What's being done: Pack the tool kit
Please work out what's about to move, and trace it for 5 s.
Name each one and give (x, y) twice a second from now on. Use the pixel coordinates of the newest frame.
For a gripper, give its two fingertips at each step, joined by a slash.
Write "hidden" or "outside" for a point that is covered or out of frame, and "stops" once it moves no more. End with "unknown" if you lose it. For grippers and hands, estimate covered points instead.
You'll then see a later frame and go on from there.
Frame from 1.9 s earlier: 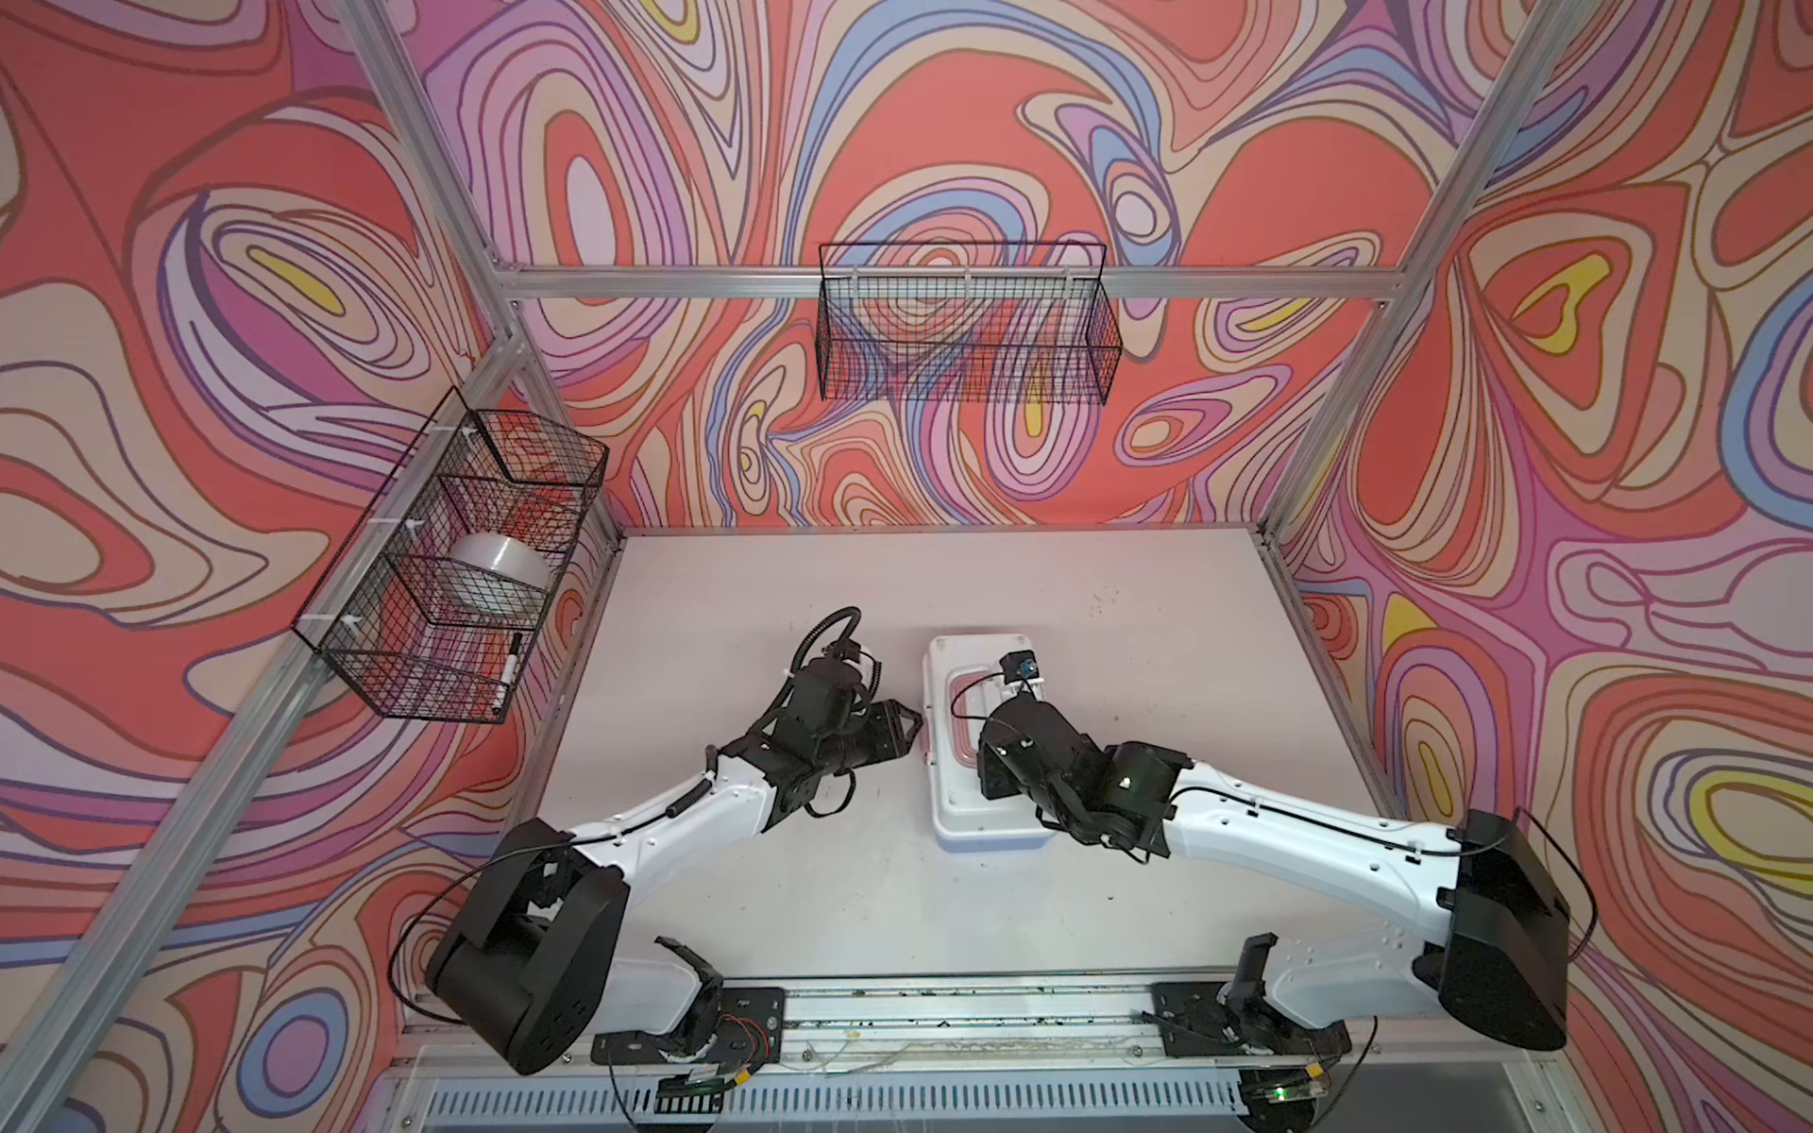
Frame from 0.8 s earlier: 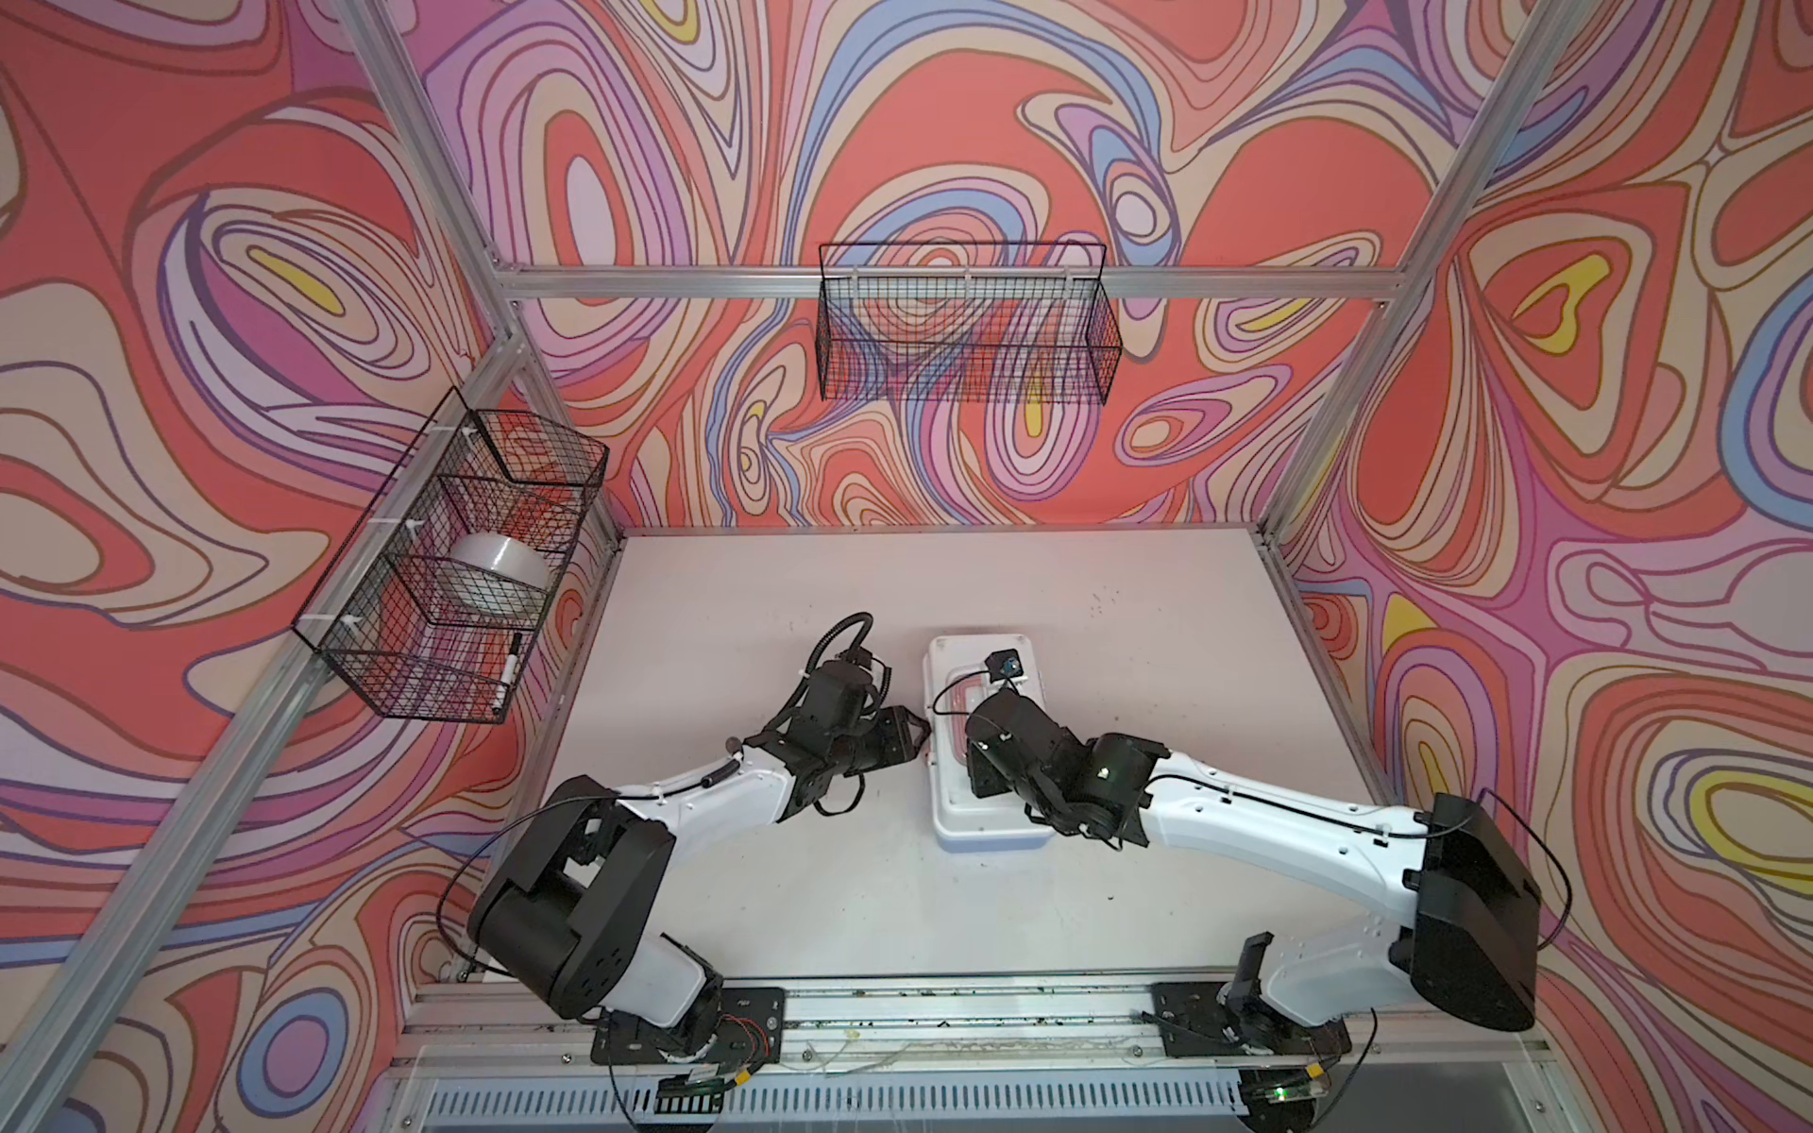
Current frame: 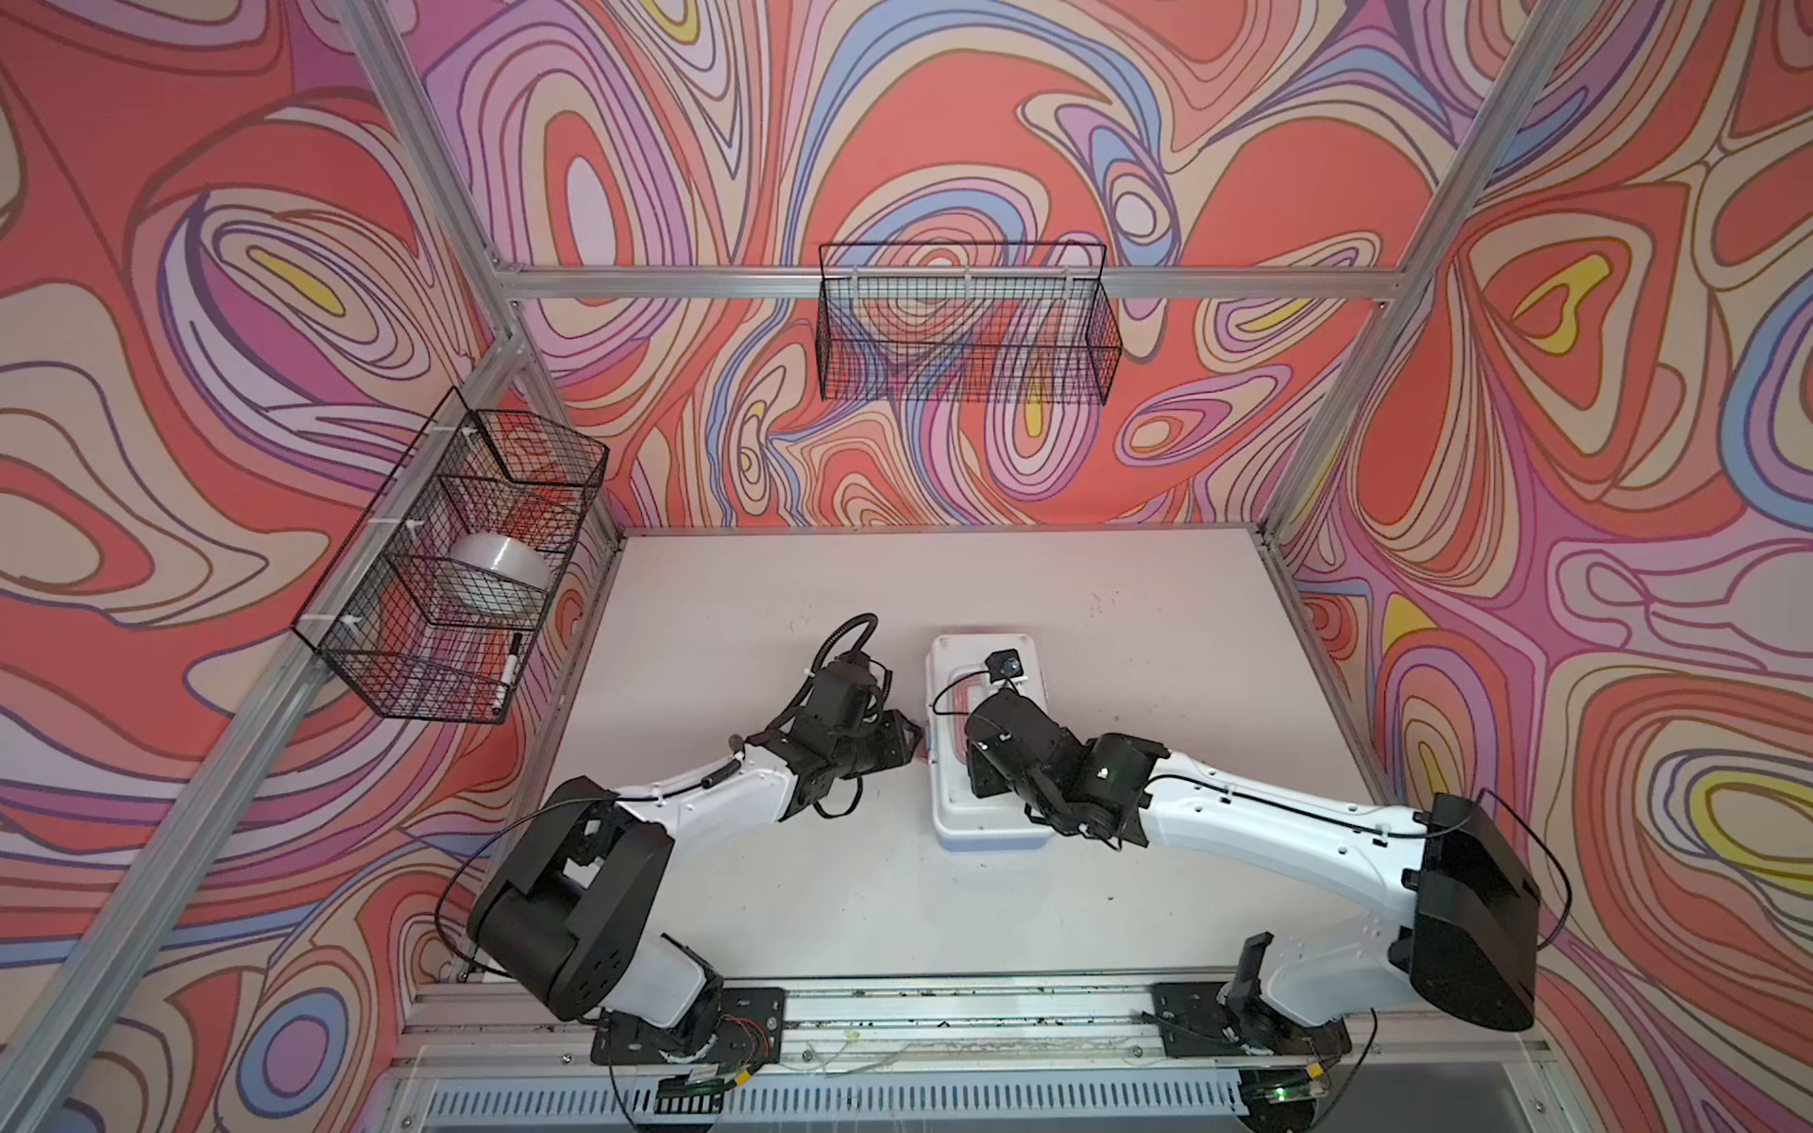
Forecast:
robot's right gripper: (976, 737)/(993, 733) (976, 736)/(993, 733) (978, 736)/(995, 732) (988, 722)/(1007, 719) (1044, 722)/(1067, 723) (1044, 724)/(1064, 725) stops

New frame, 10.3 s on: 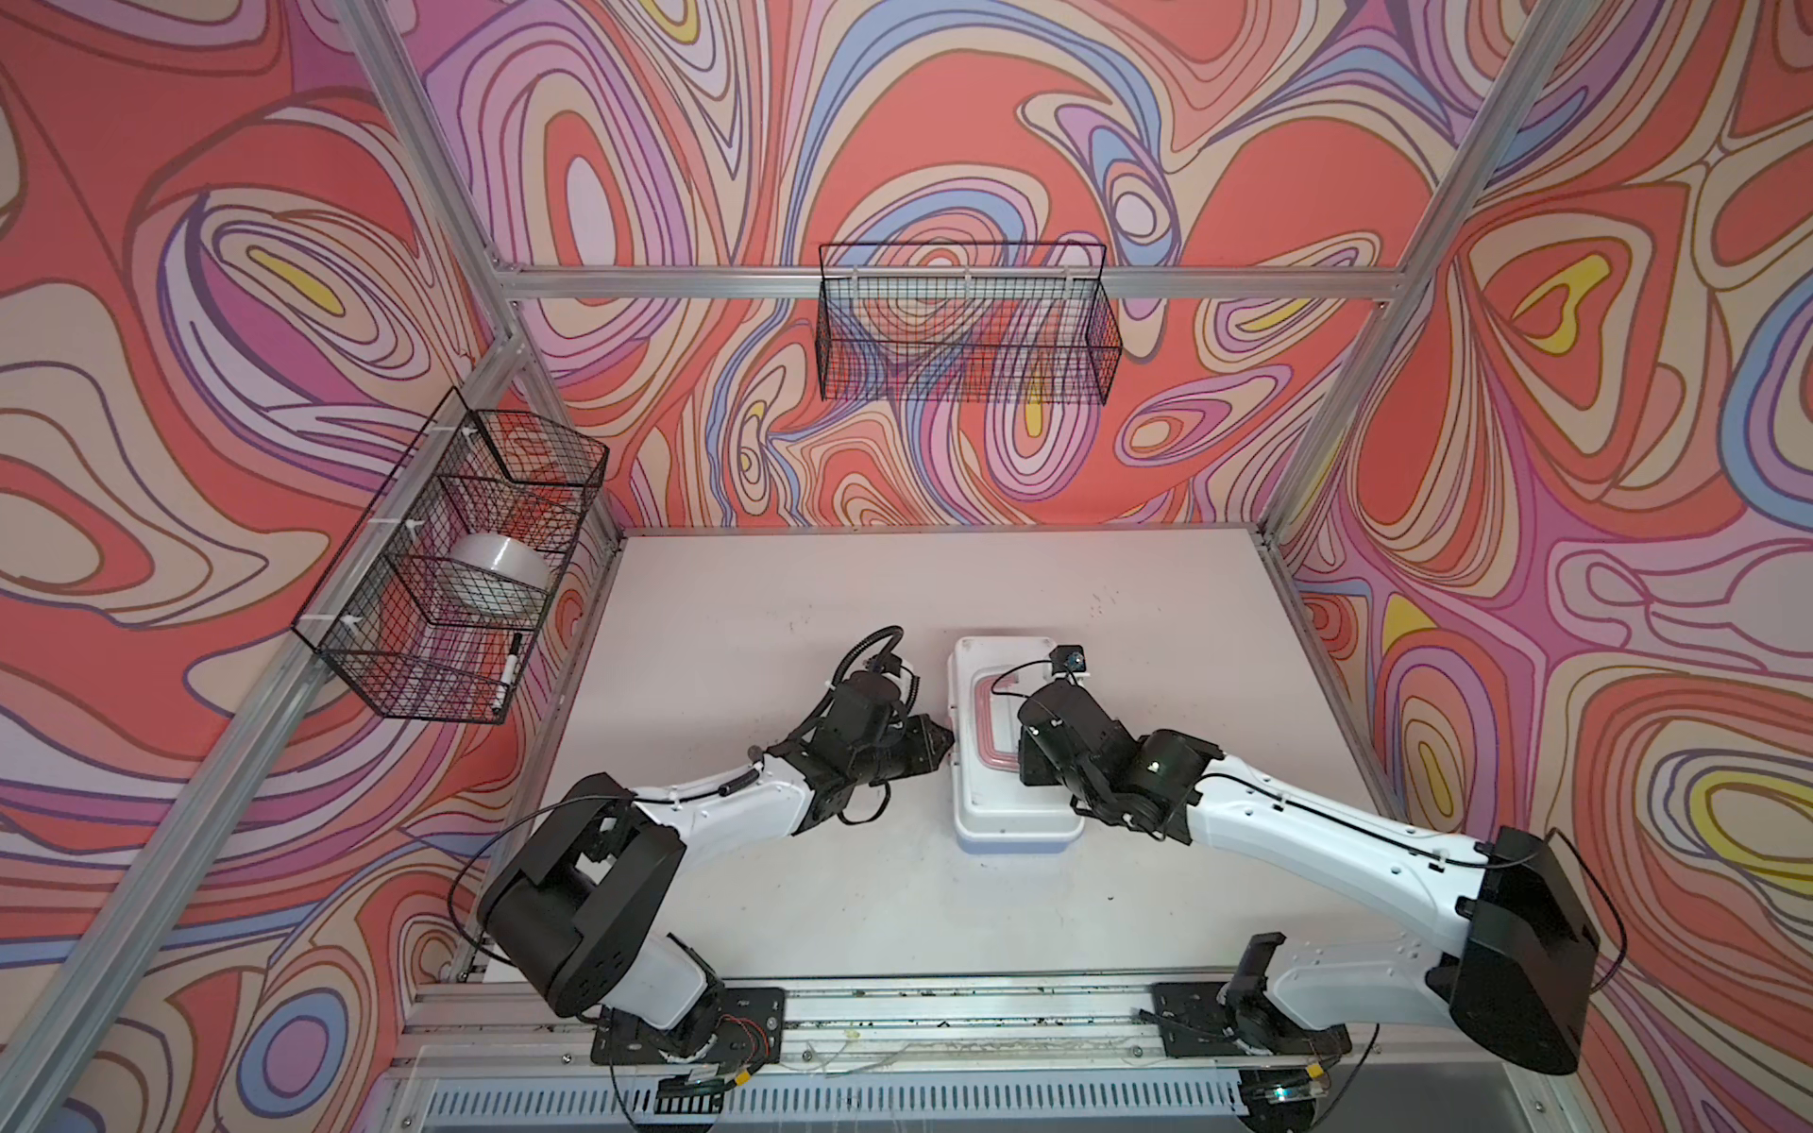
robot's left gripper: (945, 741)/(953, 739) (918, 724)/(947, 719) (907, 731)/(937, 722) (924, 736)/(952, 728) stops
robot's right gripper: (1029, 732)/(1048, 731) (1083, 704)/(1107, 709) (1084, 706)/(1108, 714) (1080, 708)/(1102, 715) (1077, 709)/(1099, 715) (1077, 710)/(1098, 715) (1077, 714)/(1097, 720) (1075, 715)/(1095, 721) (1075, 716)/(1095, 722) (1094, 717)/(1116, 723) (1080, 719)/(1098, 725)

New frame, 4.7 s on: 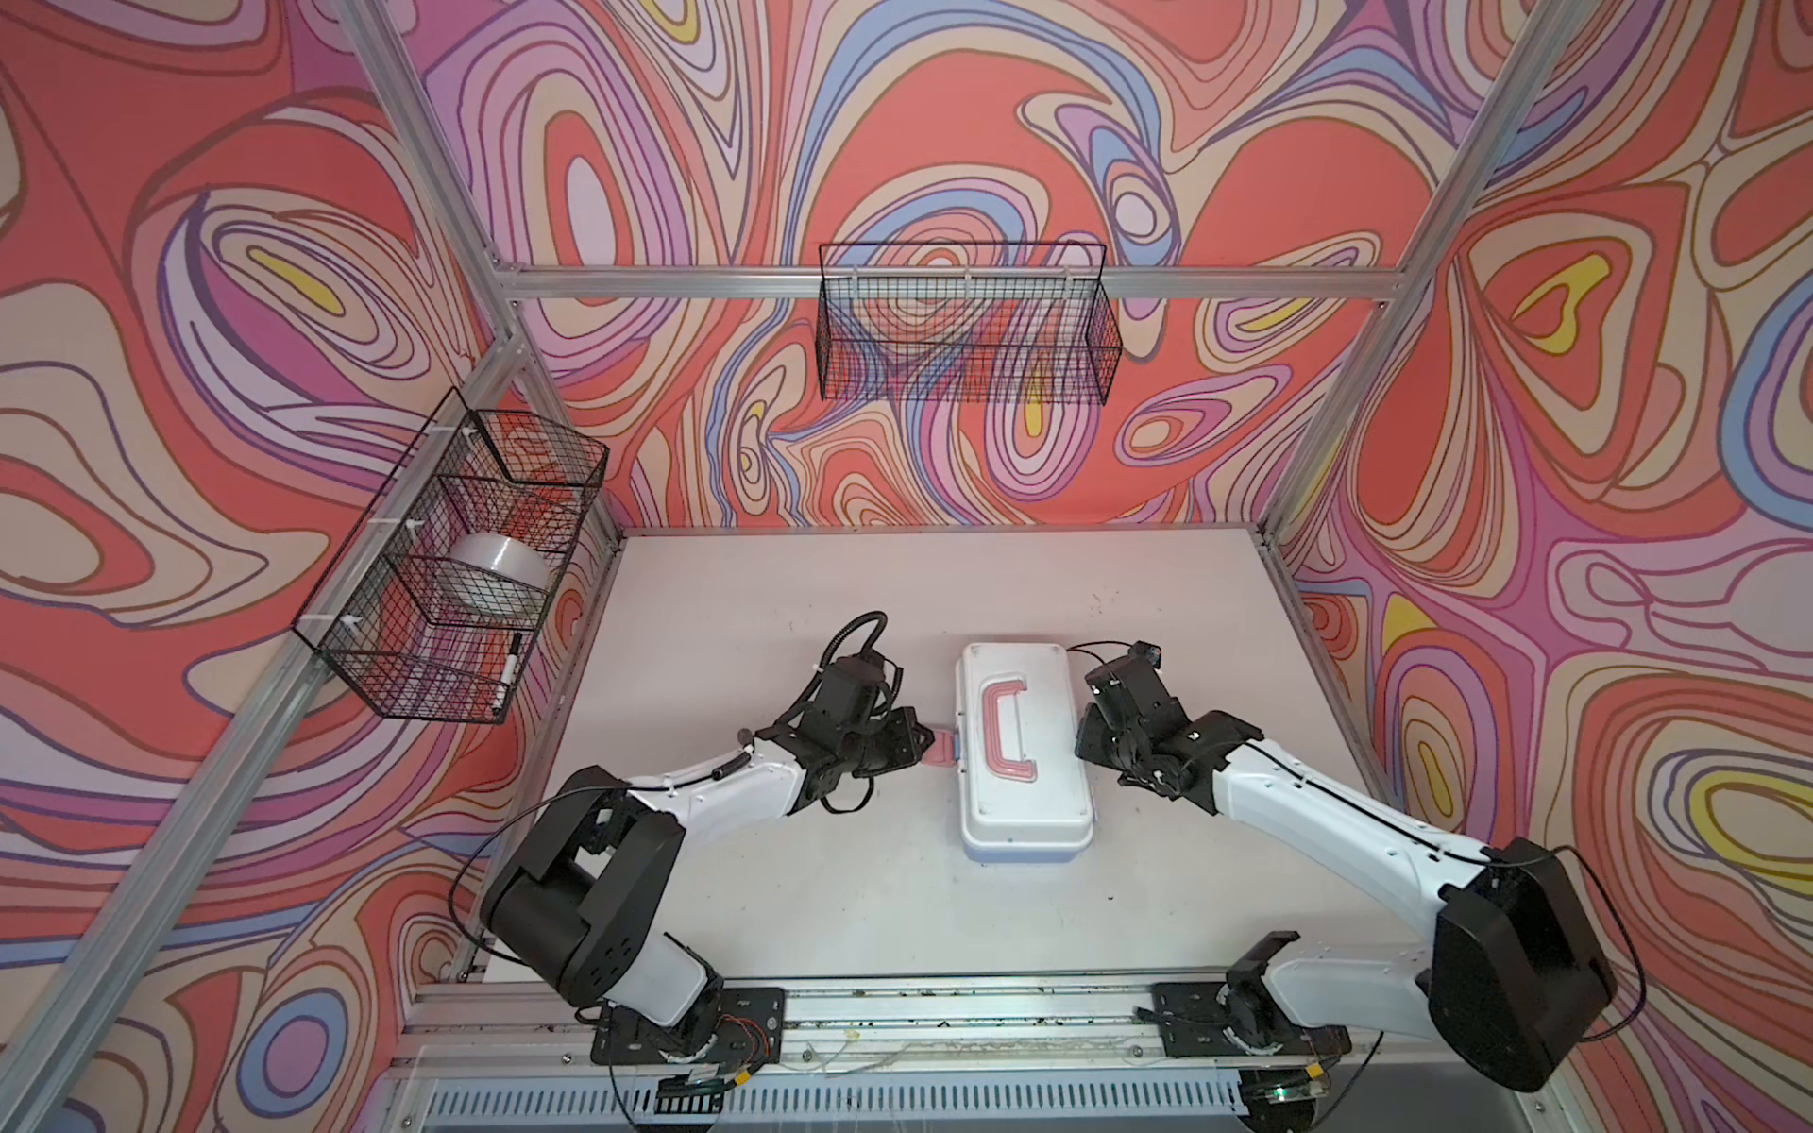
robot's left gripper: (929, 740)/(932, 738) (930, 738)/(933, 737) (941, 727)/(959, 723) (941, 728)/(958, 723) (952, 724)/(966, 721) (955, 725)/(965, 722) (919, 754)/(947, 746) (871, 795)/(919, 797) (916, 820)/(962, 828) (916, 799)/(967, 808) (917, 784)/(966, 793)

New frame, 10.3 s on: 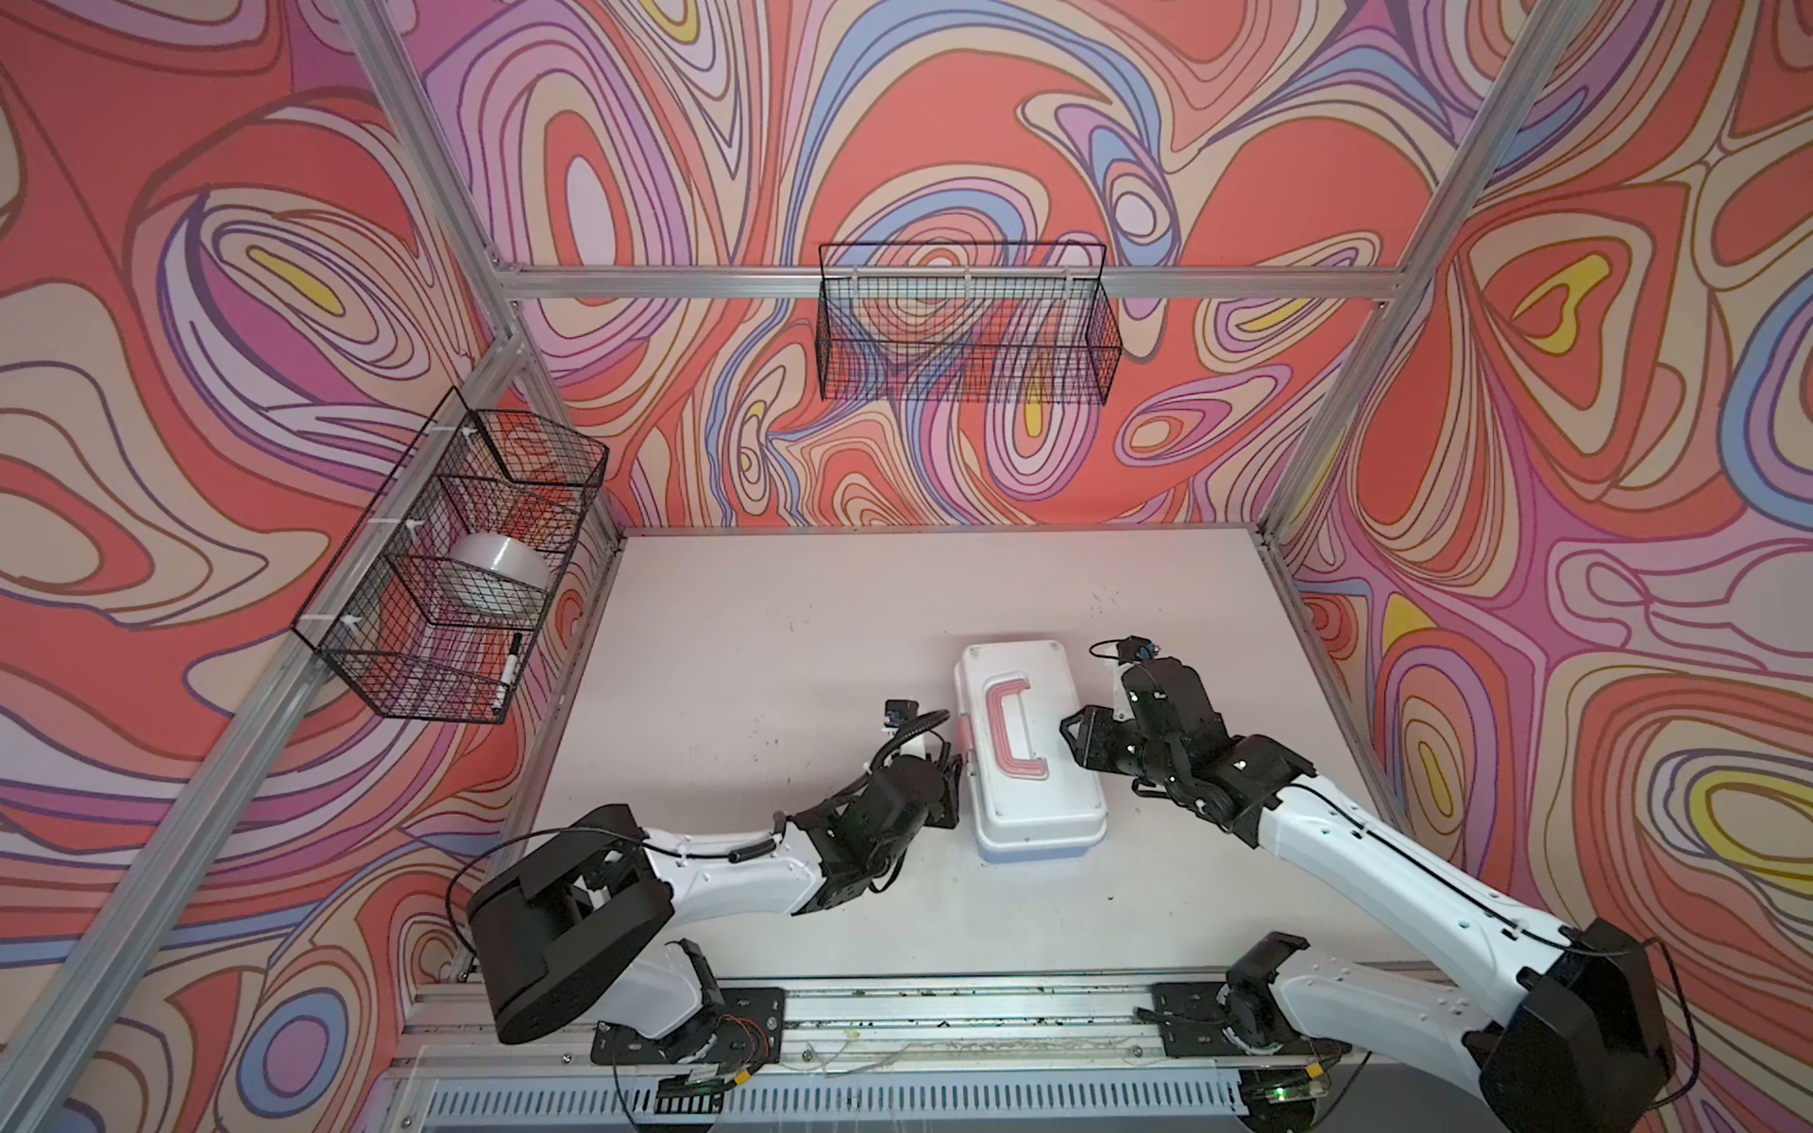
robot's left gripper: (935, 758)/(961, 760) (941, 757)/(967, 759) (942, 755)/(963, 757) (938, 746)/(955, 747) (945, 752)/(952, 752) (949, 749)/(956, 749) (949, 750)/(954, 749) (952, 754)/(957, 753) (961, 754)/(973, 751) (966, 742)/(980, 740) (979, 739)/(988, 738)

